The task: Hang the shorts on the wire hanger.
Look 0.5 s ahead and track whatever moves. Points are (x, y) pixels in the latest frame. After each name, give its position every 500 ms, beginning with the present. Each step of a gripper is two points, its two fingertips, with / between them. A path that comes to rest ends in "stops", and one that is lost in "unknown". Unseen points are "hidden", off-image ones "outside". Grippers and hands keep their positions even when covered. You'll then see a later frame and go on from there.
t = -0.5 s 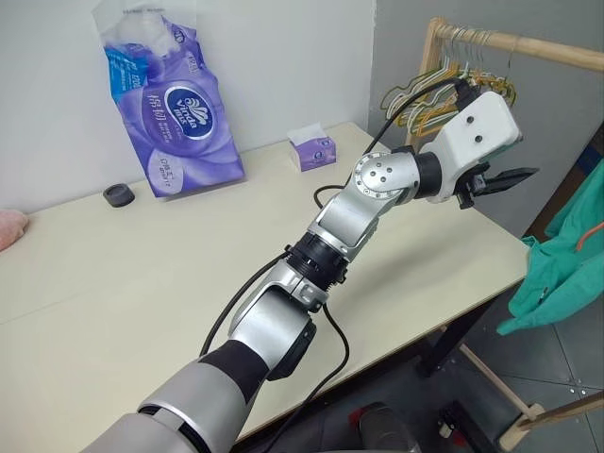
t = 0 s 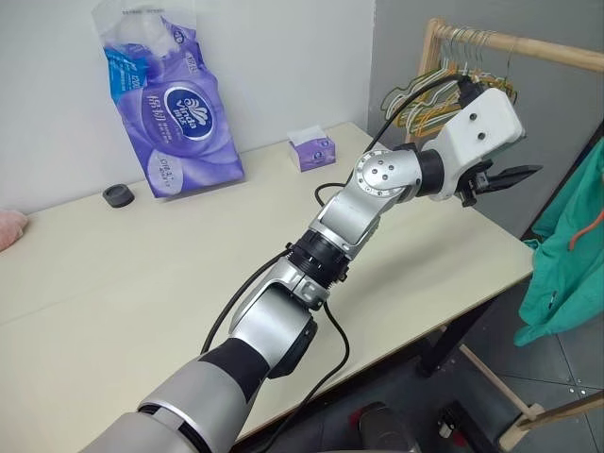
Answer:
green shorts: (573, 257) (570, 243)
orange wire hanger: (587, 229) (587, 192)
left gripper: (544, 167)/(518, 132) (391, 195)/(362, 171)

